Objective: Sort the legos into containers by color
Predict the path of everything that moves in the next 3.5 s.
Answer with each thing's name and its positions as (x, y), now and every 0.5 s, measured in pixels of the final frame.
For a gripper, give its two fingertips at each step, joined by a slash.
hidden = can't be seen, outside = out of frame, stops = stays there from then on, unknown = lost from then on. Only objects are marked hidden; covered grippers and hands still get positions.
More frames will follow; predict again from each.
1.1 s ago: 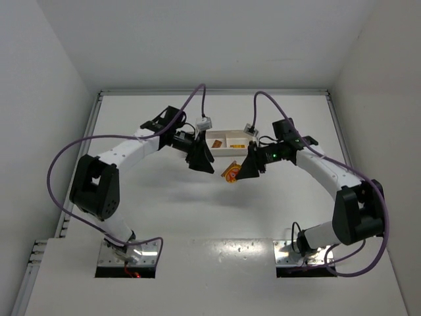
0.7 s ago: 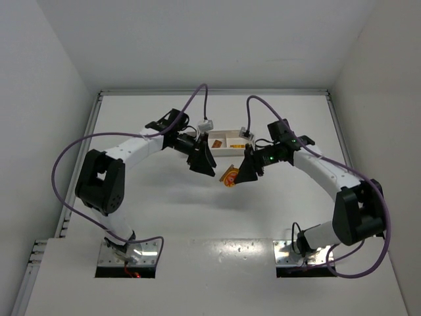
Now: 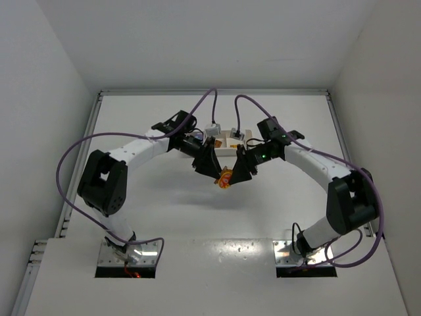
round yellow-orange printed lego: (226, 179) (226, 179) (235, 181) (241, 169) (245, 160) (245, 151) (246, 145) (247, 144)
flat brown lego plate: (220, 174) (220, 175) (206, 155) (202, 139) (214, 135) (214, 140) stops
robot's left gripper: (222, 172)/(221, 177) (222, 174)/(222, 178) (206, 155)/(206, 159) (202, 134)/(206, 139) (212, 134)/(217, 138) (212, 131)/(221, 138) (203, 110)/(217, 122) (182, 115)/(200, 125)
robot's right gripper: (228, 182)/(229, 178) (229, 182)/(229, 179) (237, 186)/(238, 182) (242, 171)/(245, 168) (247, 164)/(250, 162) (246, 155)/(250, 153) (243, 139)/(248, 137) (238, 141)/(249, 138)

